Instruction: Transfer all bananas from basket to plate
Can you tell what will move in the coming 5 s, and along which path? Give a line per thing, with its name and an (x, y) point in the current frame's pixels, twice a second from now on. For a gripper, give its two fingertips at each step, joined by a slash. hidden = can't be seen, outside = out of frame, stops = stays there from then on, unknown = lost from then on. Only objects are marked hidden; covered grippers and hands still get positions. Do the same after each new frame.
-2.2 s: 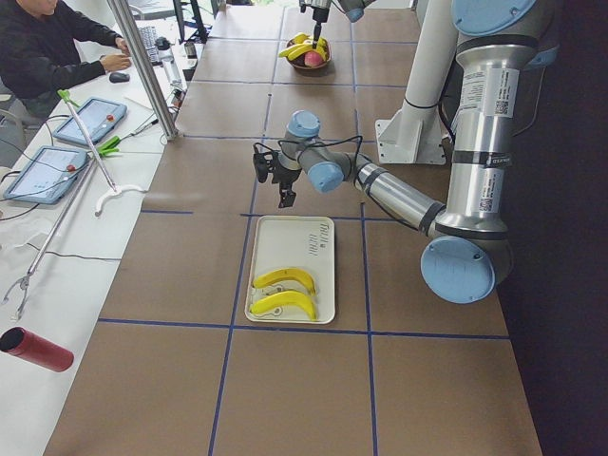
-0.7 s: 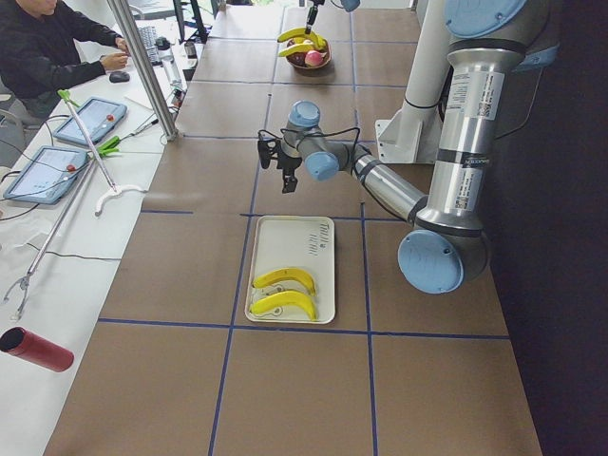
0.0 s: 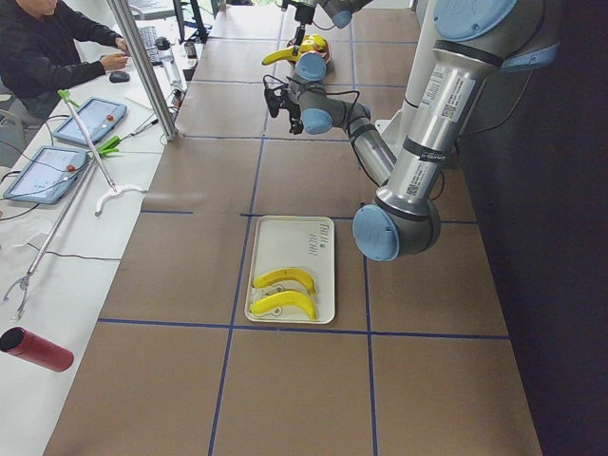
yellow banana: (283, 57) (289, 68) (294, 78) (298, 87) (298, 89) (292, 106) (281, 136) (277, 170) (279, 207) (281, 244) (282, 256)
robot's left gripper: (294, 120)/(286, 98) (297, 100)/(288, 77) (293, 96)/(284, 74) (297, 96)/(289, 75) (295, 89)/(292, 82) (293, 90)/(290, 83) (279, 123)/(276, 116) (269, 185)/(268, 178) (279, 230)/(277, 223) (277, 252)/(275, 245) (274, 255)/(270, 242)
robot's right gripper: (295, 65)/(295, 65) (302, 86)/(302, 86) (311, 88)/(310, 88) (313, 87)/(312, 87) (315, 88)/(314, 87) (320, 82)/(317, 83) (327, 69)/(323, 72) (326, 69)/(322, 70) (323, 70)/(319, 71) (321, 70)/(319, 71) (318, 68)/(315, 68)

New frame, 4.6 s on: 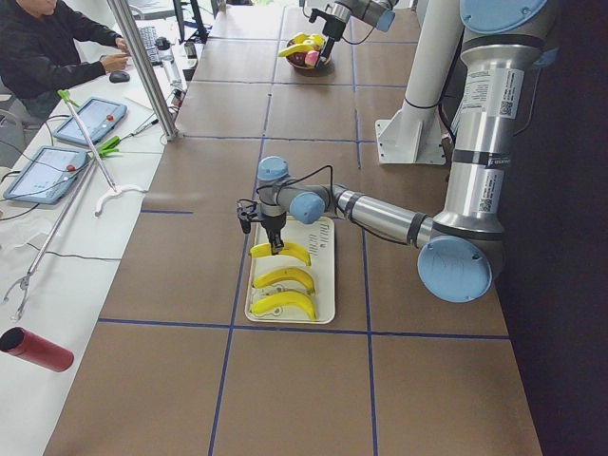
yellow banana: (297, 50) (297, 50) (297, 50) (297, 50) (297, 50) (297, 50) (297, 50) (296, 38) (293, 18) hidden hidden
robot's left gripper: (276, 254)/(274, 247) (273, 252)/(269, 234) (273, 208)/(268, 186) (284, 171)/(278, 150) (290, 168)/(284, 147) (291, 169)/(284, 148) (291, 169)/(284, 148) (291, 169)/(284, 149) (290, 164)/(284, 143) (288, 137)/(281, 115) (289, 113)/(282, 89)
robot's right gripper: (321, 70)/(318, 71) (316, 67)/(314, 66) (310, 47)/(307, 44) (306, 33)/(303, 28) (307, 39)/(304, 34) (307, 50)/(303, 44) (307, 51)/(304, 47) (305, 38)/(303, 36) (302, 20)/(300, 19) (294, 44)/(293, 43) (307, 77)/(306, 77)

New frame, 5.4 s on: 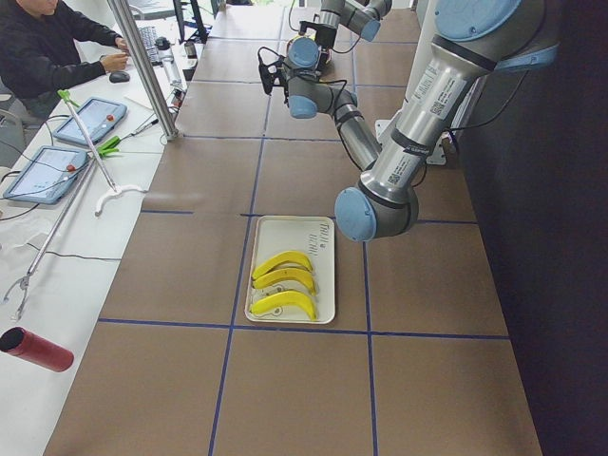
yellow banana: hidden hidden (307, 87) (307, 87) (301, 94) (283, 112) (272, 161) (273, 208) (279, 230) (282, 235) (286, 240)
robot's left gripper: (286, 102)/(280, 78) (297, 97)/(291, 74) (305, 96)/(300, 74) (305, 89)/(303, 80) (303, 89)/(301, 80) (279, 107)/(276, 98) (259, 161)/(255, 154) (267, 222)/(264, 215) (272, 235)/(269, 228) (280, 237)/(275, 225) (280, 230)/(272, 211)
robot's right gripper: (318, 84)/(316, 85) (324, 87)/(322, 87) (325, 88)/(323, 88) (326, 88)/(324, 89) (329, 80)/(324, 83) (330, 76)/(325, 79) (328, 71)/(323, 75) (306, 53)/(304, 50) (295, 38)/(290, 29) (292, 30)/(287, 21) (292, 23)/(287, 15)

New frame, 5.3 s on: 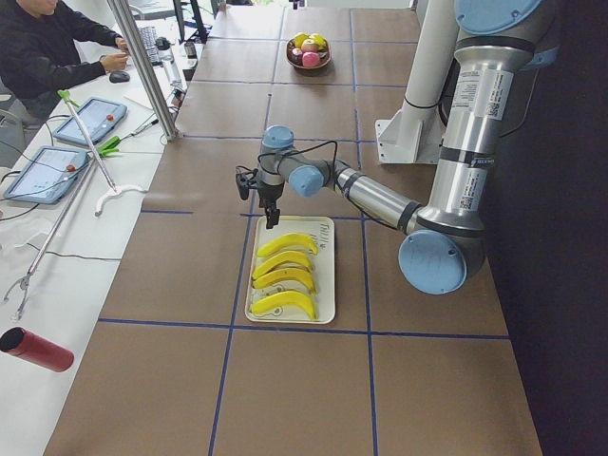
robot's left gripper: (271, 228)/(264, 209) (247, 245)/(250, 222) (236, 300)/(248, 271) (271, 343)/(279, 307) (269, 345)/(277, 309) (269, 342)/(277, 307) (271, 339)/(278, 304) (272, 338)/(280, 303) stops
robot's right gripper: (296, 13)/(291, 6) (300, 7)/(295, 1) (301, 10)/(297, 3) (302, 11)/(299, 5) (302, 10)/(299, 4) (303, 10)/(300, 4) (303, 7)/(302, 1) (304, 1)/outside stops

